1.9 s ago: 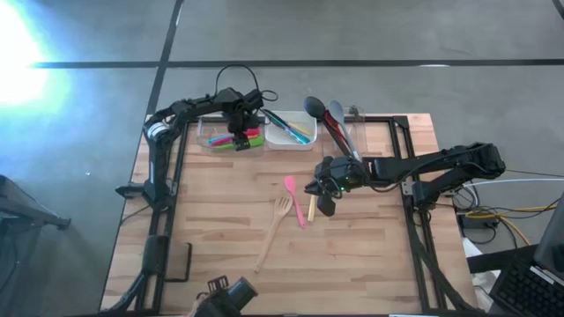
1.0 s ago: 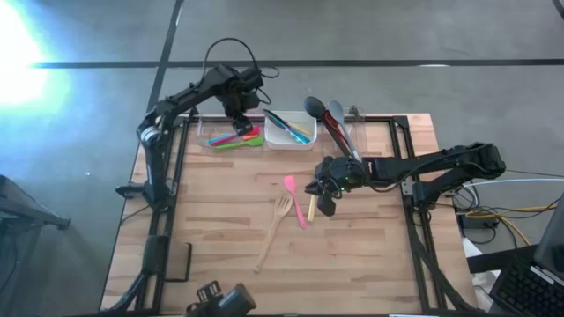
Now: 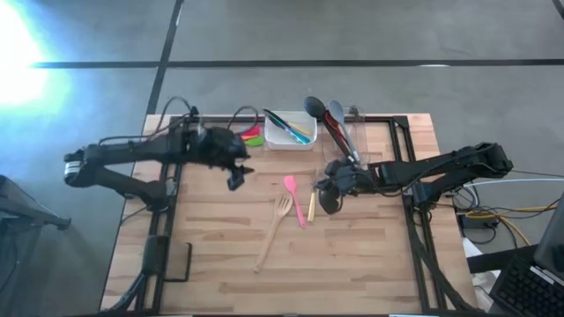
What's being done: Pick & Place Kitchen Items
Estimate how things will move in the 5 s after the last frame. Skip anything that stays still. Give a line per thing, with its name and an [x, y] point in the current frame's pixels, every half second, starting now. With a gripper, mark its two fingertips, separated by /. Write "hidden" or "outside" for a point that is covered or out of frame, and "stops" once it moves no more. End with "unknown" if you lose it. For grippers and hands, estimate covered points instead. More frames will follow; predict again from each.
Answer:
knife with pale yellow handle: [314, 195] [314, 195] [314, 195] [314, 195] [314, 195] [314, 195] [314, 195] [315, 192] [317, 179] [312, 142] [301, 114]
robot's left gripper: [250, 155]/[253, 168] [257, 173]/[260, 184] [258, 172]/[260, 184] [257, 173]/[259, 185] [257, 173]/[259, 185] [257, 173]/[259, 185] [257, 173]/[259, 185] [257, 173]/[259, 185] [258, 172]/[259, 185] stops
robot's right gripper: [317, 187]/[318, 185] [315, 189]/[316, 188] [308, 200]/[310, 200] [320, 209]/[322, 209] [312, 210]/[319, 209] [307, 212]/[317, 211] [308, 216]/[318, 214] [316, 215]/[319, 214] [326, 206]/[329, 205] [324, 173]/[327, 171] [314, 135]/[317, 133]

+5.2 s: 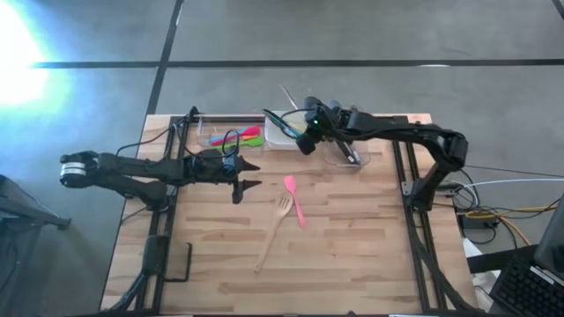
knife with pale yellow handle: [295, 107] [291, 112] [290, 120] [290, 124] [291, 126] stops
robot's left gripper: [260, 168]/[262, 180] [260, 166]/[262, 179] [260, 167]/[262, 180] [260, 168]/[262, 180] [260, 167]/[262, 180] [260, 168]/[262, 180] [258, 169]/[261, 181] [259, 181]/[262, 191] [261, 197]/[268, 205] [265, 211]/[274, 218] [273, 217]/[282, 225]
robot's right gripper: [309, 131]/[312, 129] [302, 131]/[304, 129] [302, 138]/[304, 136] [301, 139]/[304, 135] [299, 134]/[305, 126] [314, 138]/[319, 131] [342, 158]/[347, 153] [354, 162]/[359, 158] stops

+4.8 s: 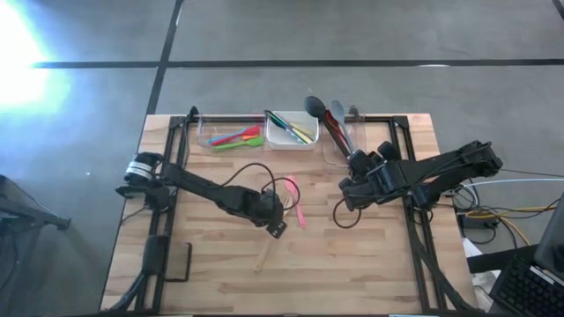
wooden fork spatula: [273, 231] [273, 231] [271, 231] [267, 226] [262, 220] [259, 215] [258, 209] [265, 190] [278, 164] [291, 158] [298, 162]
robot's left gripper: [270, 216]/[279, 224] [272, 219]/[281, 226] [264, 216]/[271, 223] [257, 211]/[264, 217] [259, 214]/[262, 217] [262, 209]/[265, 212] [261, 200]/[264, 203] [277, 188]/[279, 191] [277, 160]/[280, 164] [292, 152]/[294, 156] [299, 158]/[301, 162]
robot's right gripper: [355, 161]/[361, 156] [353, 162]/[359, 156] [352, 162]/[357, 157] [352, 162]/[357, 156] [351, 162]/[357, 157] [351, 162]/[356, 157] [352, 165]/[357, 160] [335, 189]/[340, 185] [319, 185]/[325, 180] [303, 184]/[314, 176] [291, 177]/[302, 169]

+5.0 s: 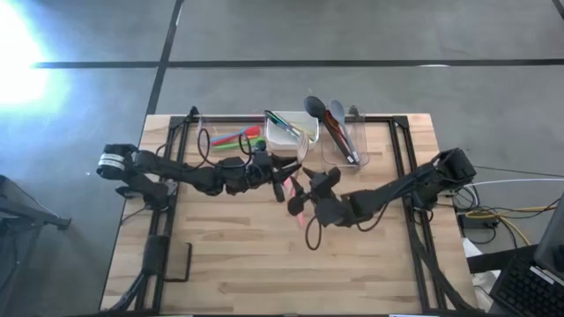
wooden fork spatula: [298, 162] [301, 169] [302, 173] [328, 157] [334, 139] [340, 122] [342, 113] [336, 121] [331, 127] [332, 128] [329, 131]
robot's left gripper: [299, 158]/[301, 162] [301, 160]/[302, 165] [301, 163]/[302, 164] [294, 161]/[297, 169] [289, 166]/[294, 179] [294, 194]/[292, 209] [293, 204]/[289, 219] [288, 204]/[285, 218] stops
robot's right gripper: [291, 177]/[302, 169] [292, 168]/[297, 165] [293, 169]/[293, 169] [314, 161]/[314, 161] [344, 125]/[344, 125] [348, 121]/[348, 121] [343, 127]/[343, 127] [338, 133]/[338, 133] [330, 140]/[330, 139] [333, 137]/[333, 137] [331, 139]/[336, 136]

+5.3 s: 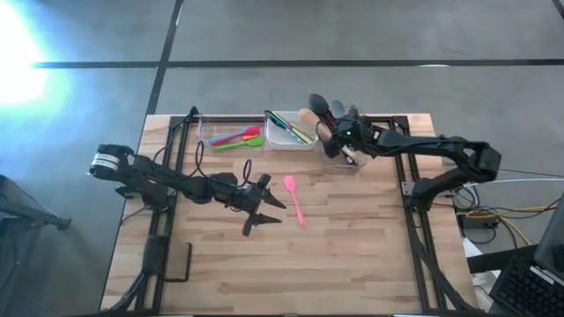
robot's left gripper: [287, 208]/[283, 221] [286, 205]/[284, 218] [276, 181]/[275, 193] [285, 170]/[282, 184] [281, 161]/[276, 174] [287, 170]/[282, 183] [294, 175]/[289, 187] [293, 178]/[288, 190] [294, 173]/[290, 185] [293, 182]/[293, 183] [290, 182]/[289, 184]
robot's right gripper: [331, 135]/[338, 130] [339, 128]/[345, 123] [339, 144]/[343, 137] stops

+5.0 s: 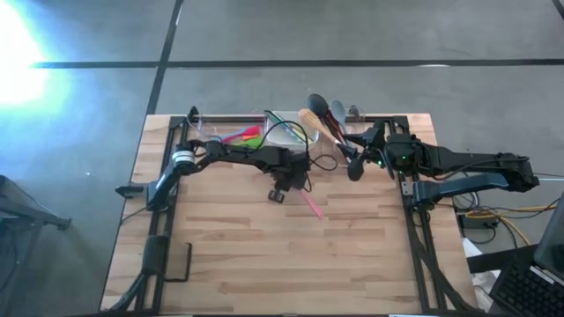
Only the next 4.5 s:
robot's left gripper: [290, 182]/[289, 184] [299, 171]/[296, 185] [295, 173]/[294, 186] [294, 178]/[292, 187] [291, 186]/[291, 186] [296, 180]/[295, 185] [301, 170]/[302, 185] [299, 171]/[301, 185] [300, 176]/[292, 188] [304, 174]/[294, 186]

